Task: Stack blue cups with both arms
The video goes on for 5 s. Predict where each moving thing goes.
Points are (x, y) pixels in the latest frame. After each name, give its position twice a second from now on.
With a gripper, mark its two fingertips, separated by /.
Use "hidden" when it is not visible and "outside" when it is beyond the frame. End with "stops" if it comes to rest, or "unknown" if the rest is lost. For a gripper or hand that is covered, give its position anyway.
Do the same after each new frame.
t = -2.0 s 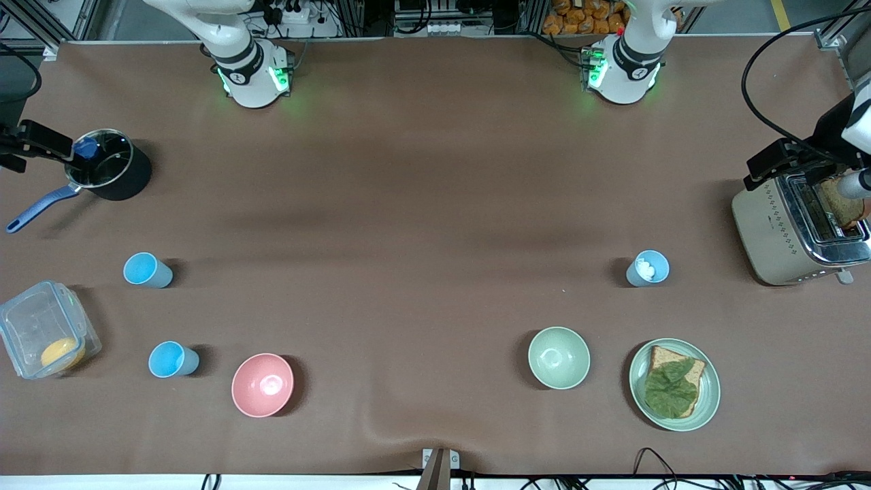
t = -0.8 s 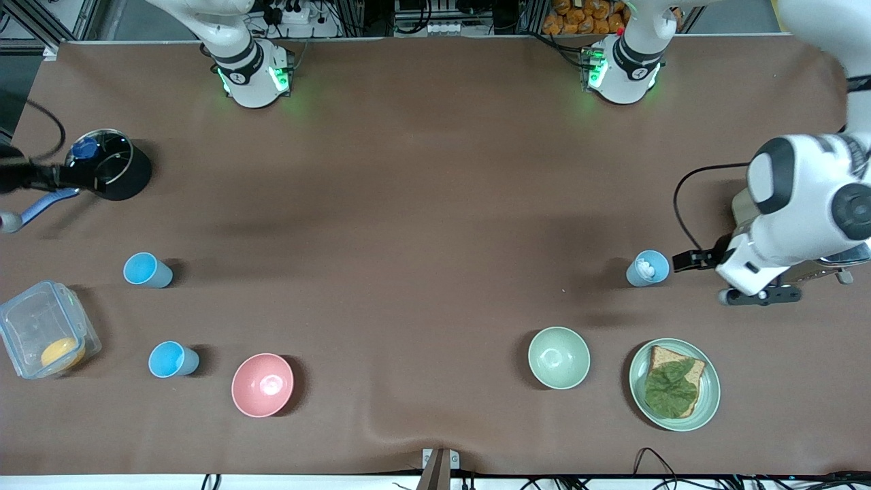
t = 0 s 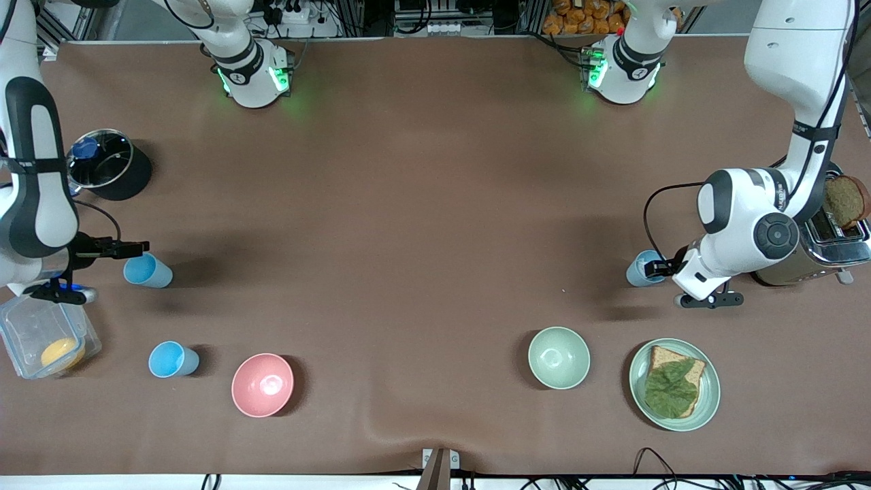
blue cup with white contents: (646, 268) (631, 274) (542, 263) (444, 231) (427, 226) stops
empty blue cup: (147, 270) (147, 270) (149, 270) (148, 270) (150, 267) (157, 263) (182, 228) (277, 206) (402, 200) (429, 221) (429, 223)
robot's left gripper: (648, 275)/(675, 273) (646, 276)/(648, 276) (556, 265)/(557, 265) (454, 226)/(455, 226) (434, 224)/(440, 222) (424, 227)/(457, 214) (534, 266)/(576, 249) (671, 253)/(721, 240) (728, 214)/(784, 204) (732, 203)/(789, 197) (715, 197)/(772, 193)
robot's right gripper: (111, 241)/(145, 246) (130, 250)/(163, 253) (148, 255)/(180, 258) (150, 261)/(178, 263) (158, 264)/(169, 264) (161, 260)/(163, 260) (191, 227)/(192, 227) (290, 206)/(291, 207) (426, 189)/(428, 190) (435, 206)/(436, 207) (435, 217)/(436, 218)

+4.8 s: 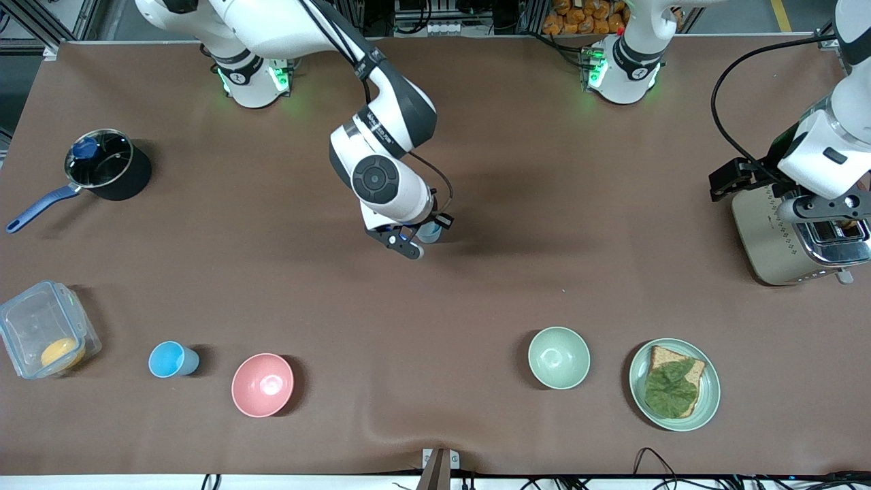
robot's left gripper: (715, 197)/(771, 193) (718, 197)/(774, 193) (719, 197)/(775, 192) (717, 197)/(773, 192) (719, 197)/(776, 192) (721, 196)/(777, 192) (721, 196)/(778, 191) (721, 196)/(778, 191) (722, 196)/(779, 191) (723, 196)/(780, 191) (732, 192)/(789, 186)
robot's right gripper: (435, 216)/(436, 217) (438, 215)/(440, 216) (439, 214)/(440, 214) (437, 213)/(440, 215) (424, 210)/(449, 225) (381, 209)/(418, 226) (281, 221)/(324, 225) (169, 240)/(212, 236) (68, 197)/(125, 196) (43, 179)/(98, 181) (44, 173)/(99, 175)

